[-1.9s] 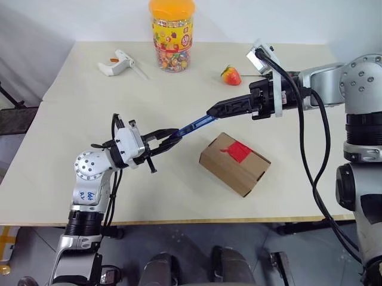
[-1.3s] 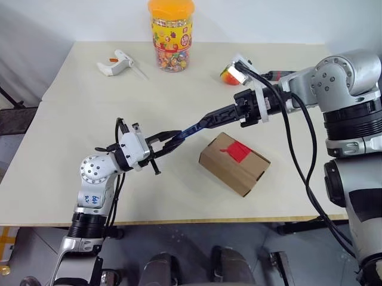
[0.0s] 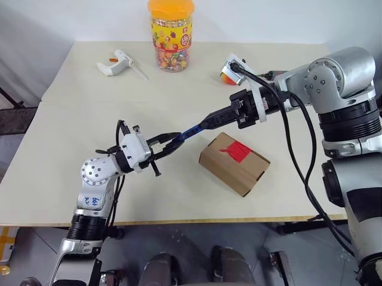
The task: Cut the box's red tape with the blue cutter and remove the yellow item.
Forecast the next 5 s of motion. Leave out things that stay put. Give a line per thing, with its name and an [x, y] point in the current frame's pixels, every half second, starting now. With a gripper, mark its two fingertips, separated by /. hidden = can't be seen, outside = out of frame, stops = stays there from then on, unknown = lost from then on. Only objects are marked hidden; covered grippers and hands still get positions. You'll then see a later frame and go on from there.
blue cutter: [196, 129] [219, 125] [241, 120] [259, 123] [265, 128] [257, 133] [259, 129] [257, 133] [260, 136] [264, 140] [267, 144]
left gripper: [181, 133]/[184, 141] [193, 135]/[197, 144] [205, 136]/[210, 148] [222, 140]/[223, 146] [230, 148]/[231, 151] [223, 151]/[224, 154] [223, 151]/[224, 154] [224, 152]/[225, 154] [225, 152]/[226, 155] [225, 152]/[227, 155] [227, 154]/[229, 156]
right gripper: [200, 125]/[202, 127] [225, 120]/[226, 124] [250, 115]/[250, 121] [270, 119]/[269, 124] [277, 124]/[274, 130] [266, 129]/[264, 135] [267, 125]/[266, 130] [266, 129]/[264, 135] [268, 133]/[267, 139] [272, 136]/[270, 142] [275, 140]/[273, 145]

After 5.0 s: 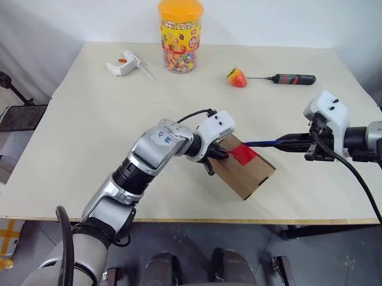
cardboard box with red tape: [240, 166] [242, 167] [244, 168] [245, 168] [242, 167] [235, 166] [240, 167] [234, 164] [224, 172] stops
blue cutter: [267, 144] [277, 150] [287, 156] [300, 150] [305, 155] [309, 159] [315, 162] stops
left gripper: [227, 154]/[229, 156] [229, 154]/[231, 157] [232, 155]/[233, 157] [232, 154]/[233, 156] [224, 148]/[226, 151] [207, 152]/[209, 155] [214, 169]/[215, 171] [211, 163]/[212, 165] [200, 163]/[201, 165] [194, 153]/[195, 155] [205, 155]/[206, 157]
right gripper: [275, 140]/[273, 145] [286, 145]/[285, 151] [297, 151]/[296, 156] [315, 145]/[313, 151] [327, 151]/[315, 158] [332, 141]/[310, 154] [275, 143]/[270, 147] [251, 156]/[251, 159] [245, 164]/[244, 169] [256, 148]/[251, 157] [257, 141]/[246, 155]

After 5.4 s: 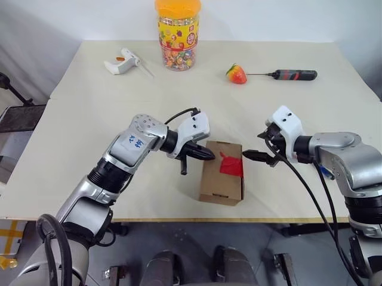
cardboard box with red tape: [221, 173] [221, 173] [226, 175] [228, 175] [227, 175] [223, 174] [222, 173] [227, 170] [236, 164] [247, 154] [241, 150]
blue cutter: [315, 162] [315, 162] [313, 163] [313, 163] [311, 162] [304, 159] [301, 157] [306, 158] [309, 159] stops
left gripper: [214, 155]/[215, 158] [214, 156]/[215, 158] [213, 156]/[215, 159] [213, 156]/[214, 159] [212, 157]/[213, 159] [209, 158]/[211, 161] [210, 159]/[212, 161] [213, 157]/[214, 160] [218, 155]/[219, 157] [218, 154]/[219, 157] [207, 128]/[208, 130]
right gripper: [257, 136]/[242, 153] [256, 137]/[241, 155] [264, 153]/[251, 172] [274, 155]/[259, 168] [249, 160]/[248, 163] [235, 162]/[237, 165] [233, 167]/[235, 169] [238, 163]/[239, 165] [245, 154]/[247, 156] [251, 136]/[252, 138] [244, 131]/[245, 133]

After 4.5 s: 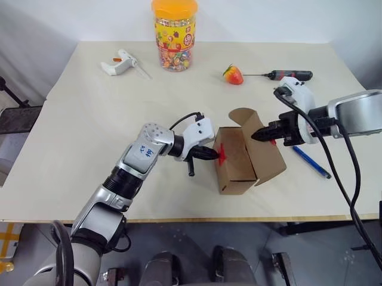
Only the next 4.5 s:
cardboard box with red tape: [247, 154] [241, 150] [239, 148] [238, 154] [237, 160] [243, 159] [245, 159] [246, 160] [247, 162] [247, 164]
blue cutter: [310, 160] [309, 159] [306, 157] [312, 161] [317, 165] [317, 165] [319, 165] [319, 166] [318, 165] [316, 164]
yellow and white plush toy: hidden hidden hidden hidden [208, 160] [211, 157] [213, 157] [212, 157] [206, 134] [195, 96]
left gripper: [218, 154]/[219, 157] [207, 128]/[208, 130] [224, 141]/[226, 144] [206, 160]/[205, 164] [194, 169]/[193, 175] [192, 156]/[191, 167] [195, 128]/[195, 152] [215, 144]/[208, 164] [212, 126]/[209, 136] [197, 85]/[197, 89]
right gripper: [251, 136]/[252, 138] [244, 131]/[245, 133] [241, 129]/[242, 132] [253, 137]/[254, 140] [256, 149]/[257, 151] [256, 152]/[256, 155] [294, 143]/[281, 155] [307, 146]/[288, 163] [307, 142]/[288, 163] [307, 128]/[291, 157]

